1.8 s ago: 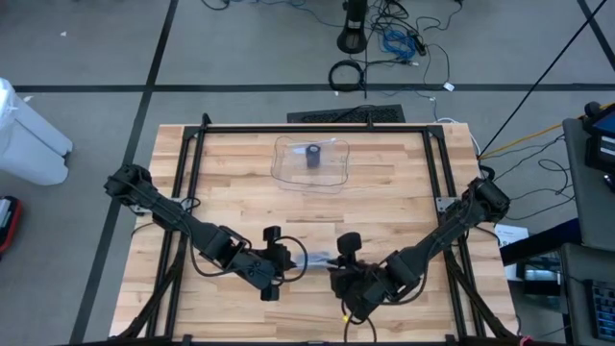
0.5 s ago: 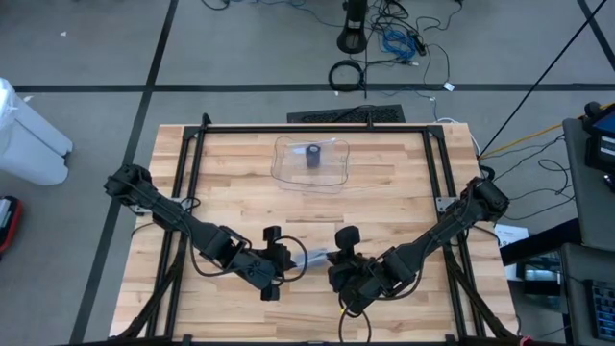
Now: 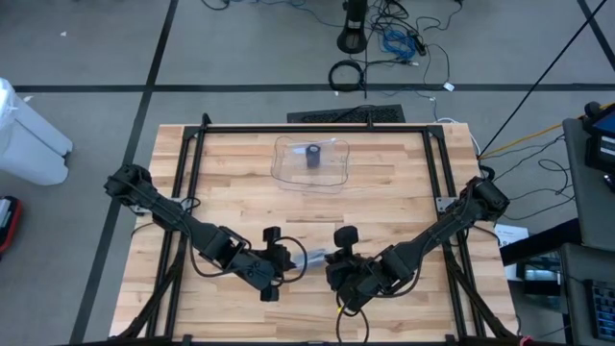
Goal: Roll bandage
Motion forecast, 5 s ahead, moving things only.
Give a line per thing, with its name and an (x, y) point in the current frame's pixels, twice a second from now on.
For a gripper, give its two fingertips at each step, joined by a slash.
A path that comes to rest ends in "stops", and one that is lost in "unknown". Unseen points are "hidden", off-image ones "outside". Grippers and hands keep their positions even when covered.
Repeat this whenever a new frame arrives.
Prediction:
clear zip bag: (311, 260) (310, 260) (310, 259) (310, 259) (310, 258) (310, 258) (310, 258) (311, 259) (312, 261) (313, 275) (309, 271)
blue bandage roll: (309, 260) (309, 260) (308, 259) (307, 259) (307, 259) (307, 259) (307, 259) (308, 259) (310, 262) (312, 278) (308, 274)
robot's left gripper: (296, 264)/(296, 264) (296, 264)/(296, 264) (296, 264)/(296, 264) (296, 265)/(296, 265) (296, 265)/(296, 265) (296, 264)/(296, 264) (296, 265)/(296, 265) (296, 265)/(296, 265) (297, 255)/(297, 260) (303, 255)/(302, 270) (307, 258)/(306, 271)
robot's right gripper: (326, 257)/(326, 256) (321, 255)/(321, 247) (319, 255)/(319, 255) (318, 259)/(317, 252) (314, 254)/(314, 250) (315, 255)/(315, 255) (311, 260)/(311, 256) (311, 256)/(311, 256) (312, 259)/(312, 259) (315, 266)/(315, 266) (313, 270)/(313, 270)

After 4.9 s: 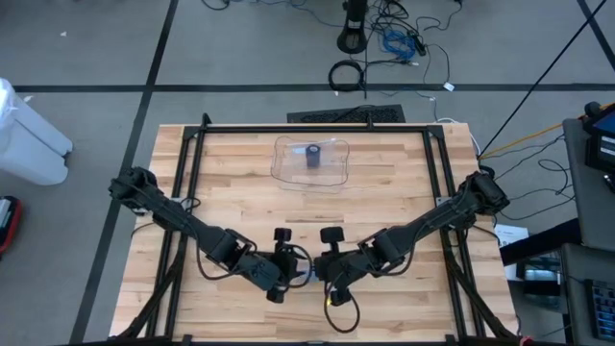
robot's left gripper: (306, 258)/(304, 271) (308, 263)/(306, 272) (305, 274)/(305, 274) stops
robot's right gripper: (313, 269)/(313, 269) (312, 271)/(312, 271) (313, 272)/(312, 272) (309, 277)/(307, 265) (312, 273)/(312, 271) (312, 270)/(311, 266) (311, 267)/(311, 267) (318, 268)/(318, 268) (330, 270)/(330, 270) (343, 270)/(343, 270) (353, 272)/(353, 272)

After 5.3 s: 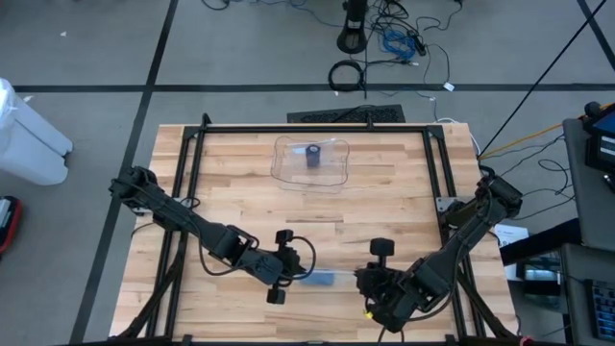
robot's right gripper: (358, 273)/(358, 273) (365, 281)/(365, 280) (339, 287)/(338, 269) (327, 282)/(327, 269) (323, 273)/(323, 269) (322, 267)/(322, 267) (320, 270)/(320, 265) (315, 268)/(315, 266) (315, 275)/(315, 274) (316, 278)/(316, 274) (316, 269)/(316, 269)

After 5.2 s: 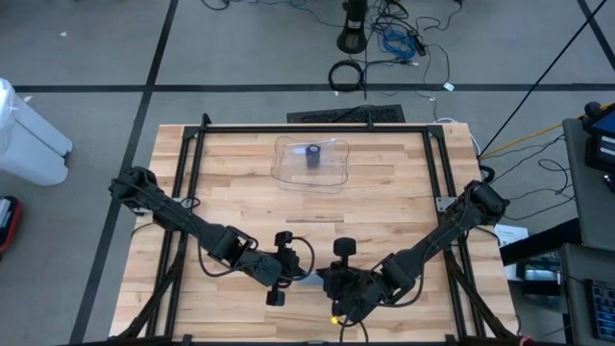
clear zip bag: (314, 278) (314, 278) (314, 277) (309, 276) (309, 238) (311, 191) (312, 155) stops
blue bandage roll: (311, 280) (311, 280) (311, 279) (306, 277) (307, 243) (310, 201) (312, 167) (304, 167) (308, 171) stops
robot's left gripper: (305, 273)/(305, 273) (305, 273)/(305, 273) (306, 272)/(306, 272) (298, 264)/(298, 264) (302, 250)/(302, 250) (301, 180)/(301, 180) (297, 141)/(297, 141) (295, 142)/(295, 142) (293, 140)/(294, 143) (294, 127)/(298, 134) (287, 115)/(291, 122)
robot's right gripper: (317, 270)/(317, 270) (311, 279)/(311, 273) (309, 268)/(309, 267) (322, 269)/(322, 269) (322, 252)/(322, 252) (329, 183)/(329, 183) (328, 142)/(328, 142) (330, 154)/(330, 154) (333, 144)/(333, 144) (333, 137)/(334, 134) (341, 129)/(345, 120)

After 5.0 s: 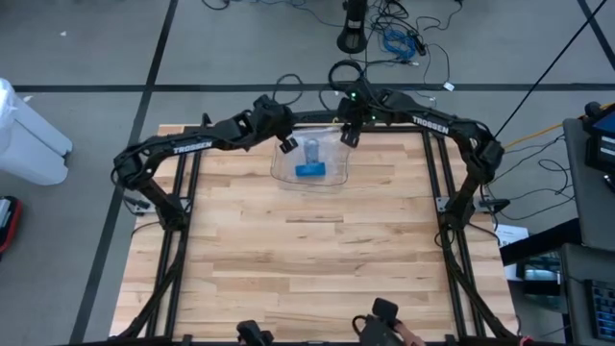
robot's left gripper: (287, 115)/(291, 122) (281, 109)/(286, 117) (271, 125)/(274, 134) (256, 149)/(258, 157) (254, 167)/(257, 174) (256, 174)/(259, 181) (259, 177)/(262, 185) (254, 185)/(257, 193) (257, 191)/(257, 200) (254, 190)/(255, 199) (249, 190)/(249, 198)
robot's right gripper: (341, 129)/(345, 120) (355, 135)/(360, 127) (347, 127)/(348, 123) (362, 154)/(362, 153) (374, 180)/(374, 180) (369, 195)/(369, 195) (384, 193)/(384, 193) (385, 193)/(385, 193) (383, 188)/(383, 188) (379, 191)/(379, 191) (385, 193)/(385, 193)

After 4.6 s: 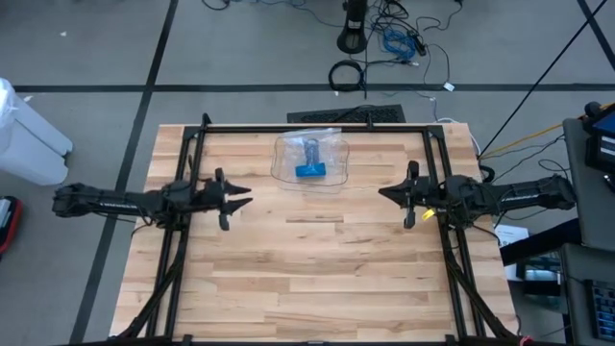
robot's left gripper: (252, 190)/(253, 199) (248, 190)/(249, 198) (248, 193)/(249, 201) (249, 197)/(249, 205) (249, 199)/(249, 205) (246, 205)/(246, 205) (243, 206)/(243, 206) (245, 207)/(245, 207) (245, 206)/(245, 207) (226, 161)/(228, 162) (226, 161)/(227, 162)
robot's right gripper: (378, 191)/(378, 191) (388, 193)/(388, 193) (391, 195)/(391, 195) (387, 193)/(387, 193) (384, 198)/(384, 198) stops

